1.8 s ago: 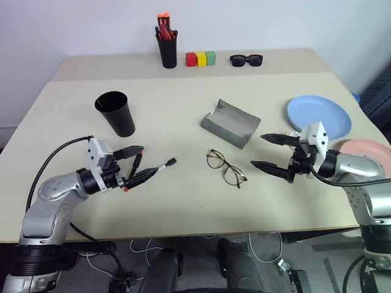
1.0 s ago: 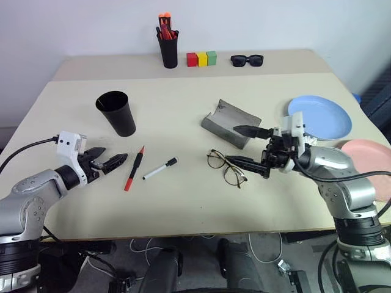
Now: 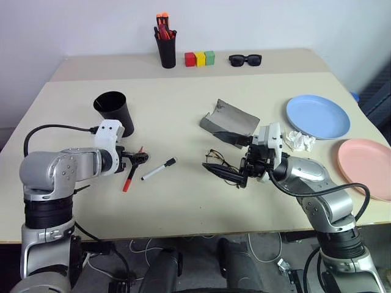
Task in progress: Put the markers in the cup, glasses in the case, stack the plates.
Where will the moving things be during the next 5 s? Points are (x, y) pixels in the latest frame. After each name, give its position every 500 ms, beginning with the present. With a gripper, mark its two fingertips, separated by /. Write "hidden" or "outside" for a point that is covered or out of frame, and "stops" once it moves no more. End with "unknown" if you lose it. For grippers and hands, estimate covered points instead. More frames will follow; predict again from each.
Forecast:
red and black marker: (133, 169) (134, 168) (109, 95) (85, 45) (104, 78) (124, 112) stops
white marker with black cap: (159, 168) (159, 168) (159, 168) (159, 168) (159, 168) (159, 168) (159, 168) (162, 177) (163, 179) stops
left gripper: (136, 155)/(148, 156) (136, 157)/(142, 160) (106, 86)/(113, 87) (79, 35)/(86, 35) (115, 75)/(126, 82) (152, 114)/(166, 129) (172, 151)/(184, 167) (176, 158)/(183, 165) (172, 151)/(180, 158) (166, 140)/(179, 152) (168, 149)/(182, 162)
right gripper: (212, 134)/(202, 164) (214, 134)/(202, 164) (213, 134)/(202, 164) (213, 133)/(202, 162) (213, 132)/(202, 161) (213, 131)/(202, 161) (217, 134)/(206, 164) (221, 136)/(209, 165) (228, 139)/(217, 168) (237, 143)/(227, 172) (242, 146)/(233, 175)

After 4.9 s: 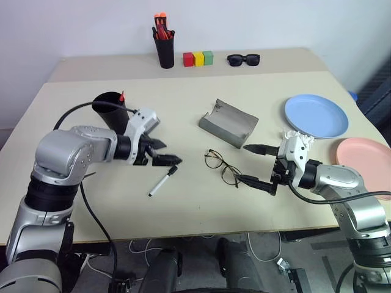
white marker with black cap: (165, 179) (165, 179) (168, 165) (141, 99) (96, 52) (101, 82) hidden (123, 114) stops
left gripper: (167, 146)/(183, 161) (171, 161)/(181, 169) (175, 154)/(181, 157) (140, 84)/(146, 86) (88, 36)/(95, 36) (93, 67)/(108, 69) (117, 77)/(142, 86) (171, 103)/(187, 119) (181, 111)/(195, 128) (181, 116)/(195, 133) (176, 114)/(192, 131)
right gripper: (243, 146)/(234, 176) (238, 145)/(229, 174) (236, 144)/(227, 172) (237, 141)/(226, 169) (236, 137)/(225, 165) (236, 137)/(225, 165) (239, 131)/(227, 156) (242, 124)/(227, 145) (239, 121)/(224, 142) (235, 119)/(219, 137) (227, 125)/(212, 136)

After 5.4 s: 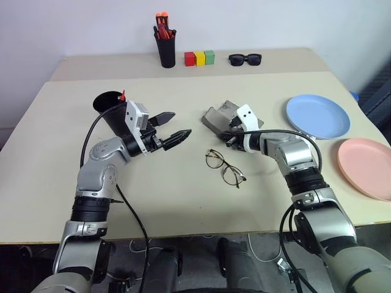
gray glasses case: (232, 124) (218, 127) (204, 129) (199, 129) (199, 131) (197, 132) (189, 132) (177, 144) (171, 158) stops
left gripper: (175, 113)/(192, 130) (176, 114)/(192, 131) (177, 115)/(192, 133) (175, 114)/(189, 131) (180, 120)/(190, 138) (187, 135)/(193, 150) (183, 145)/(187, 150) (171, 152)/(174, 159) (166, 168)/(165, 176) (168, 163)/(167, 182) (166, 155)/(166, 181)
right gripper: (224, 130)/(219, 134) (213, 130)/(207, 141) (202, 129)/(195, 148) (214, 121)/(205, 143) (234, 127)/(224, 150) (243, 139)/(233, 162) (242, 133)/(231, 156) (239, 133)/(228, 156) (237, 133)/(226, 155) (235, 141)/(223, 160) (233, 155)/(219, 168)

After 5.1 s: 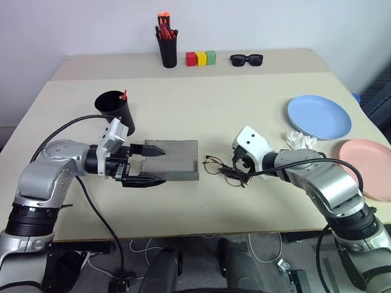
red and black marker: (124, 112) (124, 112) (124, 112) (119, 113) (115, 114) (115, 114) (115, 114) (115, 114) (115, 114) hidden hidden
white marker with black cap: (123, 114) (123, 114) (123, 114) (118, 115) (114, 116) (114, 116) hidden hidden (114, 116) hidden hidden
gray glasses case: (170, 161) (170, 161) (170, 161) (168, 162) (166, 164) (166, 164) (166, 164) (165, 164) (165, 165) (166, 168) (167, 170)
round-framed eyeglasses: (225, 171) (227, 169) (201, 139) (179, 147) (167, 162) (167, 168) (167, 169) (167, 169) (167, 169) hidden hidden
pink plate: (374, 170) (374, 170) (374, 170) (370, 167) (367, 165) (367, 165) (367, 165) (367, 165) (367, 165) (368, 166) (370, 167)
left gripper: (166, 153)/(166, 181) (166, 151)/(168, 179) (139, 146)/(144, 171) (125, 151)/(130, 176) (122, 154)/(127, 179) (126, 146)/(132, 172) (138, 128)/(144, 142) (147, 127)/(152, 132) (149, 140)/(154, 145) (156, 137)/(161, 146) (168, 122)/(175, 137)
right gripper: (233, 158)/(218, 169) (231, 162)/(226, 166) (204, 132)/(200, 136) (184, 140)/(180, 143) (173, 156)/(169, 158) (176, 154)/(164, 164) (186, 138)/(173, 159) (190, 129)/(179, 156) (189, 130)/(177, 157) (215, 128)/(200, 151) (260, 123)/(239, 141)

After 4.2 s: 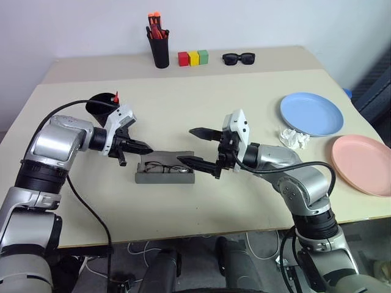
pink plate: (367, 165) (369, 166) (371, 168) (375, 166) (383, 161) (365, 129) (324, 110) (315, 112) stops
crumpled white tissue: (293, 139) (295, 139) (297, 140) (298, 140) (298, 140) (296, 140) (296, 139) (295, 139) (294, 138) (304, 98) (298, 109)
left gripper: (149, 146)/(153, 151) (161, 131)/(167, 142) (172, 116)/(180, 134) (180, 110)/(188, 130) (180, 109)/(187, 130) (179, 107)/(187, 129) (171, 109)/(179, 130) (165, 112)/(174, 132) (165, 110)/(174, 132) (165, 109)/(175, 130) (166, 116)/(177, 137)
right gripper: (189, 131)/(177, 157) (233, 126)/(216, 147) (278, 121)/(255, 137) (327, 128)/(305, 139) (350, 139)/(338, 148) (337, 124)/(333, 131) (301, 108)/(294, 114) (303, 105)/(282, 116) (295, 136)/(285, 145) (310, 99)/(306, 104) (313, 82)/(293, 89)

